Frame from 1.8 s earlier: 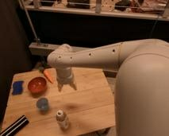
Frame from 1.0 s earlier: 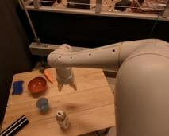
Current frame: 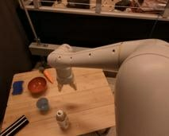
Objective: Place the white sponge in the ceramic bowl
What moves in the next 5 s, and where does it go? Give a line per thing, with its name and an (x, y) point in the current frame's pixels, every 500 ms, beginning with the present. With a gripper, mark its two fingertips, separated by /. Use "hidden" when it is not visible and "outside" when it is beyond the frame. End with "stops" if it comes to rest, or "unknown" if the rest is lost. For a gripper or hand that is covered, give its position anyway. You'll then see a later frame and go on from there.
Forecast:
robot's right gripper: (58, 90)/(75, 88) (57, 89)/(74, 87) (44, 84)/(61, 79) (33, 81)/(49, 74) (19, 81)/(36, 75) (9, 83)/(27, 78) (4, 86)/(22, 81) (4, 86)/(21, 81) (3, 88)/(20, 83) (4, 90)/(20, 84) (6, 90)/(22, 84)

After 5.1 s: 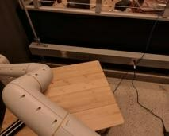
blue and white sponge: hidden hidden hidden hidden hidden hidden (30, 78) (33, 83) (36, 85) (38, 86) (40, 87)
robot's right gripper: (7, 91)/(22, 84) (8, 91)/(22, 84) (8, 92)/(22, 85) (13, 91)/(19, 87) (20, 86)/(21, 85) (26, 81)/(27, 81) (31, 78)/(32, 78) (34, 83)/(35, 83) (33, 86)/(41, 83) (29, 88)/(46, 81) (28, 89)/(46, 82)

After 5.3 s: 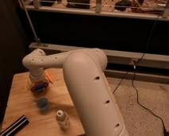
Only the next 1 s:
robot's right gripper: (27, 89)/(45, 82) (30, 88)/(48, 80) (41, 81)/(59, 77)

